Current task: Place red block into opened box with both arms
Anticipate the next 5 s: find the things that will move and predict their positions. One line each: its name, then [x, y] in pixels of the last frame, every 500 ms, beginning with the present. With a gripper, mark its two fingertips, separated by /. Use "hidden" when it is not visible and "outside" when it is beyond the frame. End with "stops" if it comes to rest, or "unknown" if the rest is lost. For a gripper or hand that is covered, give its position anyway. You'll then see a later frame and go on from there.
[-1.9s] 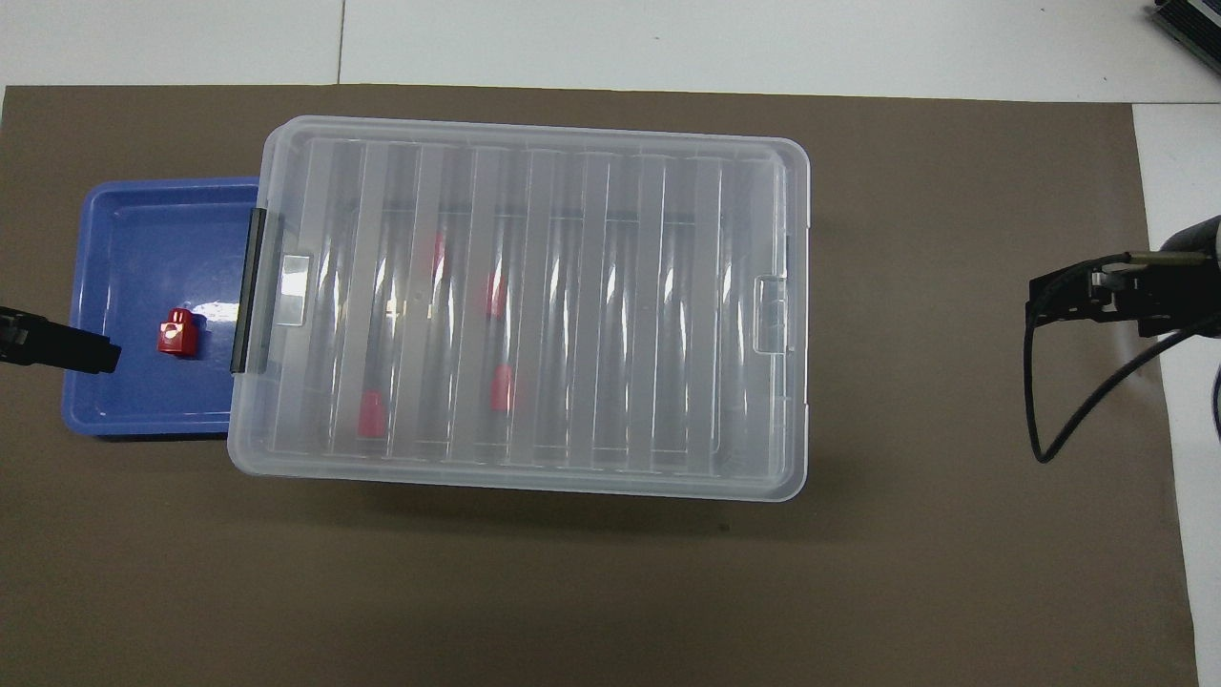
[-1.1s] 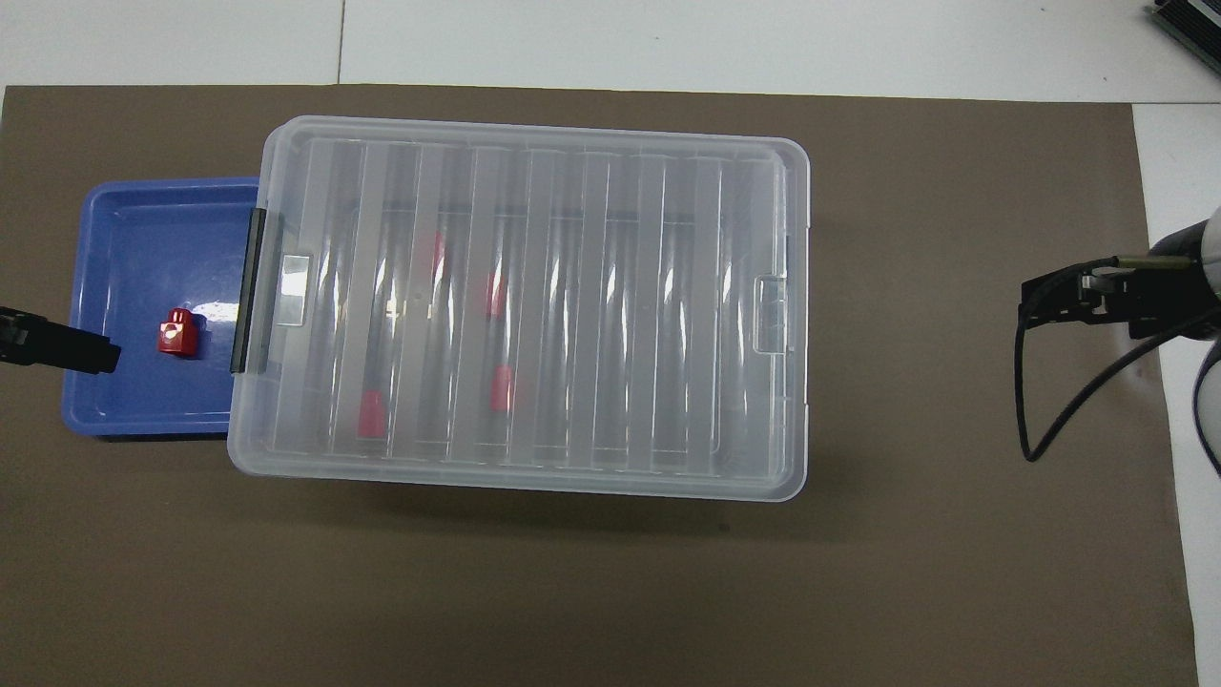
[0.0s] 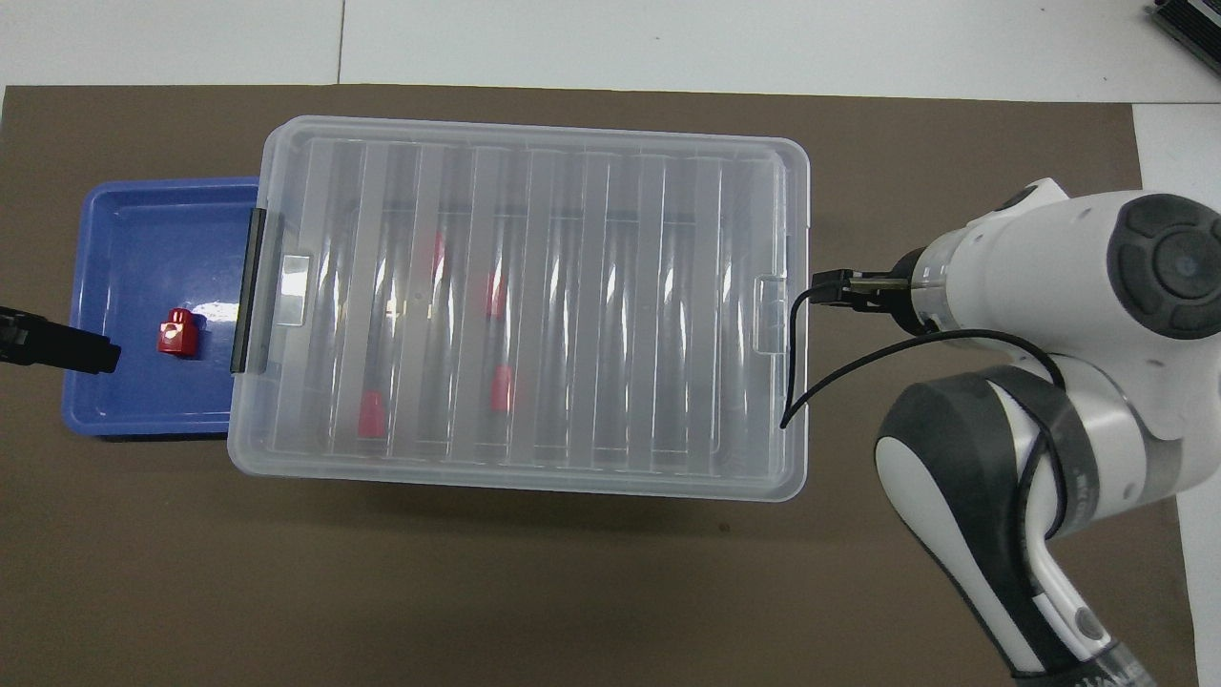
clear ribbed plastic lid: [528, 305] [528, 305] [529, 305] [541, 307] [640, 309] [692, 311] [730, 313] [756, 315] stops
robot's left gripper: [103, 355]/outside [103, 355]/outside [103, 355]/outside [103, 355]/outside [103, 355]/outside [103, 355]/outside [103, 355]/outside [103, 356]/outside [103, 357]/outside [60, 345]/outside [128, 319]/[40, 315]
robot's right gripper: [913, 303]/[831, 294] [879, 330]/[799, 325] [876, 346]/[798, 341] [883, 350]/[806, 352] [975, 341]/[900, 356] [1026, 335]/[952, 359] [1076, 335]/[1003, 363] [1088, 330]/[1014, 358] [1073, 318]/[983, 324] [1097, 310]/[993, 299] [1153, 321]/[1048, 299]

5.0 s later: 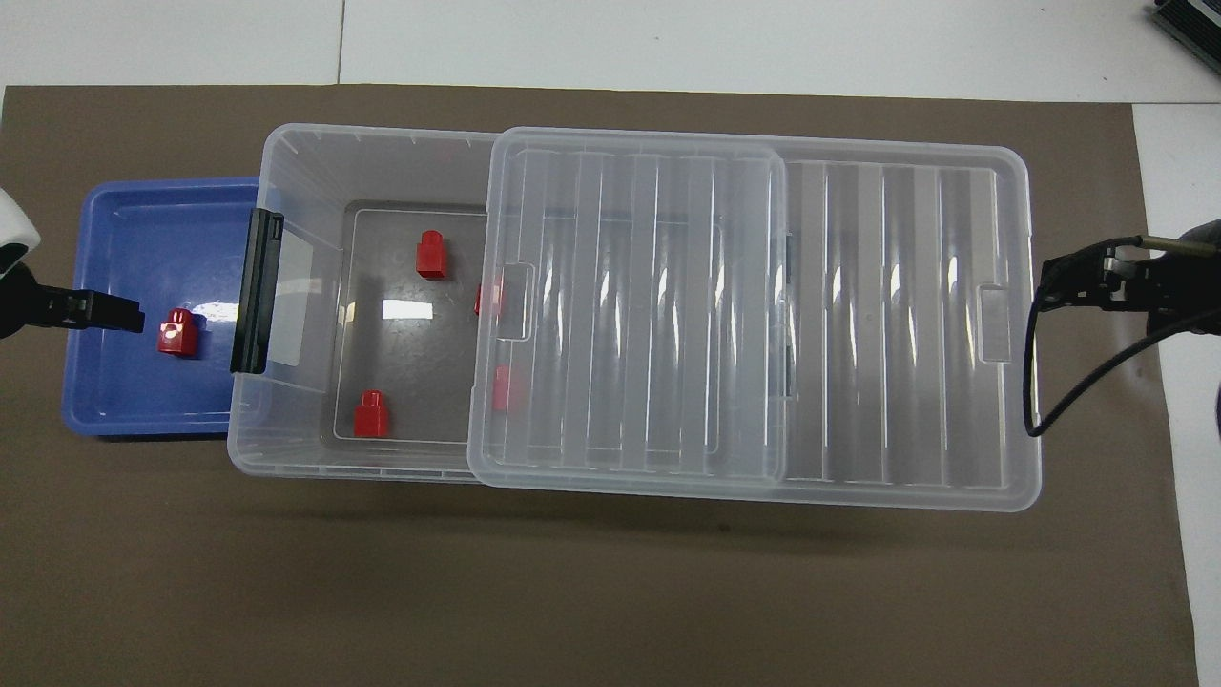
red block: [177, 334] [177, 334] [177, 334] [179, 334] [177, 328] [131, 306] [222, 284] [344, 274] [387, 301] [404, 321] [417, 332]
robot's left gripper: [131, 319]/[43, 315] [178, 340]/[104, 336] [197, 336]/[128, 331] [199, 336]/[134, 330] [188, 333]/[161, 331] [144, 310]/[117, 307] [184, 278]/[150, 282] [365, 261]/[335, 269] [402, 298]/[375, 304] [410, 322]/[385, 327] [429, 327]/[405, 332]
robot's right gripper: [1155, 322]/[1050, 300] [1171, 345]/[1064, 321] stops

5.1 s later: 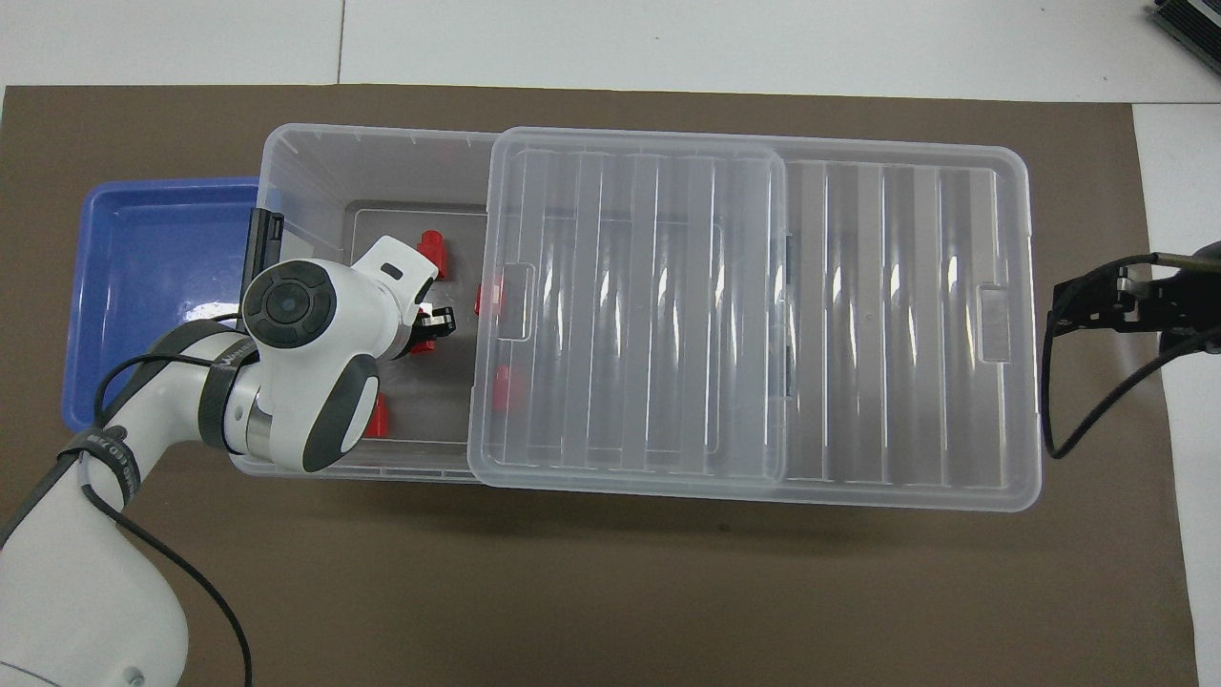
clear ribbed plastic lid: [757, 317] [757, 317] [757, 317] [757, 317] [757, 317] [757, 317] [750, 316] [711, 314] [646, 312] [575, 309] [526, 307]
robot's left gripper: [429, 328]/[405, 333] [428, 328]/[402, 333] [431, 313]/[387, 324] [370, 279]/[294, 295] [182, 297]/[78, 303] [189, 304]/[85, 308] [185, 304]/[80, 308] [182, 304]/[77, 309] [165, 303]/[58, 311] [157, 303]/[50, 312] [151, 303]/[45, 312]
robot's right gripper: [1168, 344]/[1062, 324] [1168, 356]/[1061, 336] [1113, 332]/[1070, 324] [1085, 317]/[1084, 316] [1089, 321]/[1088, 321] [1073, 327]/[1072, 326] [1039, 325]/[1038, 325] [997, 324]/[997, 324] [929, 329]/[928, 329] [855, 344]/[855, 344] [810, 358]/[809, 358]

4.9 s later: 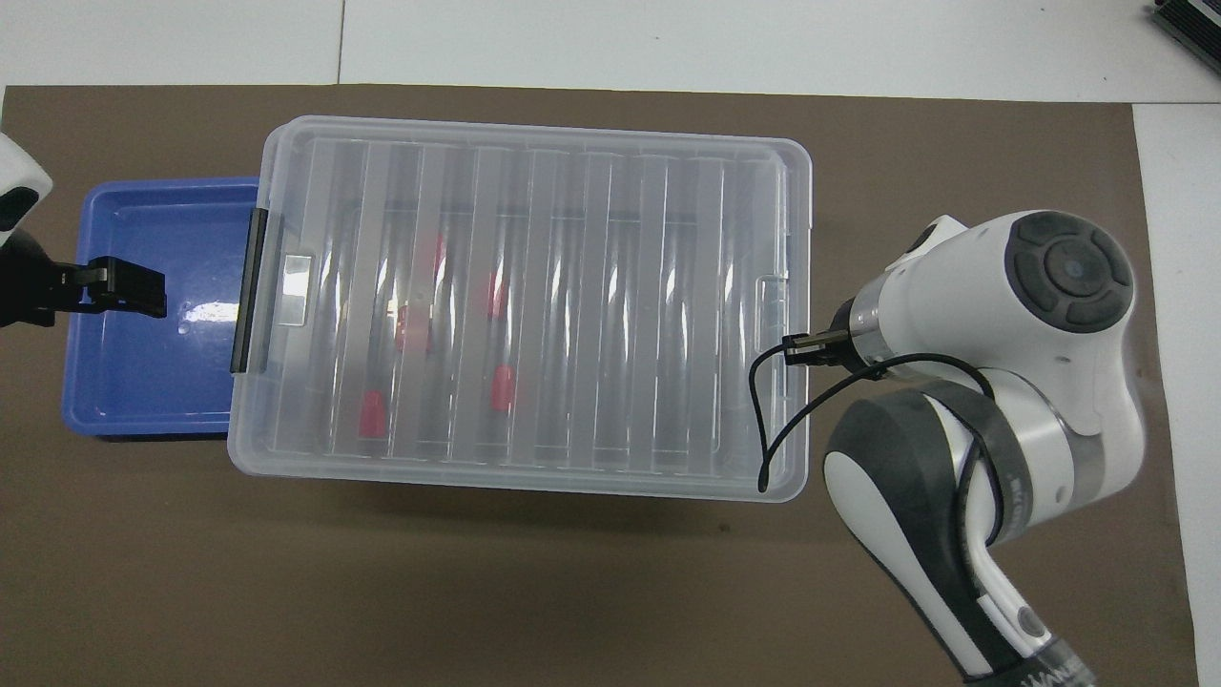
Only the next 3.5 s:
robot's right gripper: [820, 355]/[819, 355] [811, 351]/[811, 351] [928, 340]/[896, 339] [1086, 322]/[992, 312] [1156, 296]/[1051, 280] [1163, 330]/[1055, 314] stops

